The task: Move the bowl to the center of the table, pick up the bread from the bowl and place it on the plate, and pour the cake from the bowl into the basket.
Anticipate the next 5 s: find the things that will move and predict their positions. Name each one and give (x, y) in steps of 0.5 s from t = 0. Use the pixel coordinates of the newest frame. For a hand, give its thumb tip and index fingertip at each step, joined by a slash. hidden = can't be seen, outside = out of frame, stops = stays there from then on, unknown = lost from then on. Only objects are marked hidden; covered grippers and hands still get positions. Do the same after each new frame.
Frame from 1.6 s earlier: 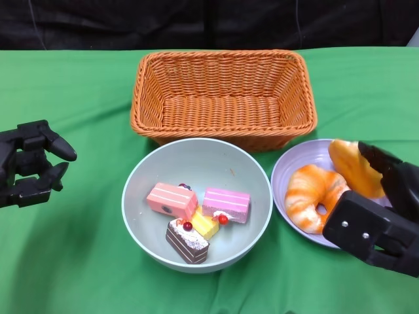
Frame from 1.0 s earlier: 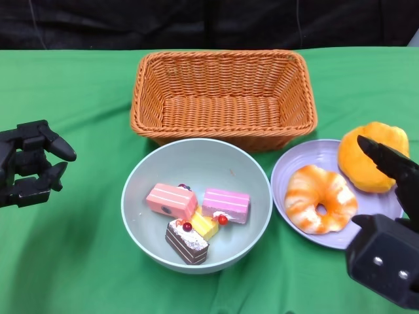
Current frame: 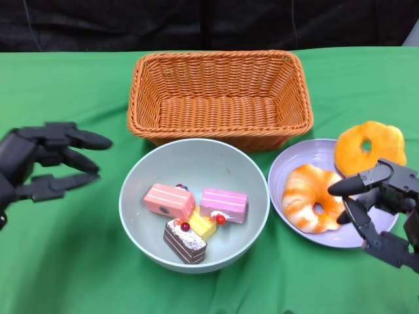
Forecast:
pale blue bowl: (196, 205) (196, 205) (196, 205) (195, 205) (194, 205) (192, 205) (191, 204) (196, 198) (198, 180) (235, 113) (266, 59)
salmon pink cake slice: (172, 201) (172, 201) (172, 201) (170, 201) (168, 201) (167, 204) (166, 209) (174, 203) (175, 186) hidden hidden
purple-pink cake slice: (225, 206) (225, 206) (225, 206) (223, 206) (222, 205) (220, 204) (218, 202) (227, 198) (230, 171) hidden hidden
yellow cake slice: (202, 222) (202, 222) (202, 222) (201, 222) (200, 223) (200, 223) (202, 222) (211, 217) (214, 200) hidden hidden
chocolate cake slice: (187, 241) (187, 241) (187, 241) (185, 241) (183, 241) (187, 240) (194, 240) (195, 231) (192, 215) hidden hidden
left robot hand: (98, 176)/(109, 143) (109, 217)/(134, 185) (121, 257)/(158, 226) (126, 261)/(163, 238) (126, 258)/(162, 239) (138, 263)/(171, 242) (160, 271)/(187, 247) (157, 263)/(177, 233) (153, 252)/(164, 223) (193, 177)/(196, 126) (229, 115)/(224, 47)
right robot hand: (346, 200)/(330, 190) (346, 201)/(330, 192) (346, 202)/(331, 193) (345, 203)/(329, 194) (344, 203)/(329, 194) (343, 204)/(327, 196) (342, 206)/(325, 200) (342, 207)/(325, 201) (340, 207)/(324, 201) (334, 214)/(318, 207) (329, 220)/(313, 213)

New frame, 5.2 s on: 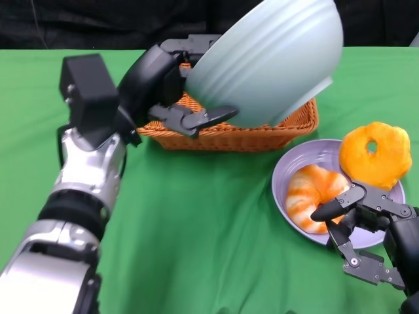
pale blue bowl: (267, 58) (294, 32) (271, 13) (243, 30) (230, 45) (237, 29) (213, 10) (194, 57) (170, 120) (154, 172) (151, 195)
salmon pink cake slice: hidden hidden hidden (215, 92) hidden (186, 111) (186, 111) hidden hidden (186, 111) (186, 111)
left robot hand: (236, 111)/(228, 44) (270, 63)/(241, 10) (260, 17)/(216, 3) (229, 12)/(191, 29) (218, 14)/(187, 43) (232, 3)/(192, 22) (225, 9)/(188, 3) (184, 107)/(174, 63) (141, 188)/(152, 147) (114, 234)/(138, 213) (103, 255)/(135, 240)
right robot hand: (329, 222)/(313, 217) (329, 227)/(314, 222) (329, 232)/(314, 227) (327, 235)/(312, 229) (326, 236)/(311, 231) (324, 237)/(308, 232) (323, 237)/(307, 232) (324, 235)/(308, 230) (325, 232)/(309, 227) (326, 231)/(310, 226) (328, 230)/(312, 226)

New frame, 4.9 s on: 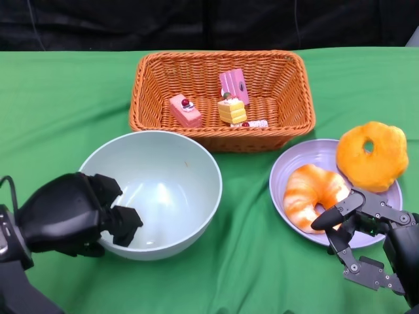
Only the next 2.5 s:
left robot hand: (102, 251)/(129, 241) (104, 275)/(159, 233) (118, 254)/(175, 201) (126, 154)/(146, 137) (116, 195)/(126, 194) (120, 201)/(130, 205)
right robot hand: (329, 230)/(313, 226) (326, 231)/(310, 226) (323, 231)/(307, 227) (321, 232)/(305, 228) (321, 239)/(306, 234) (319, 241)/(304, 237)

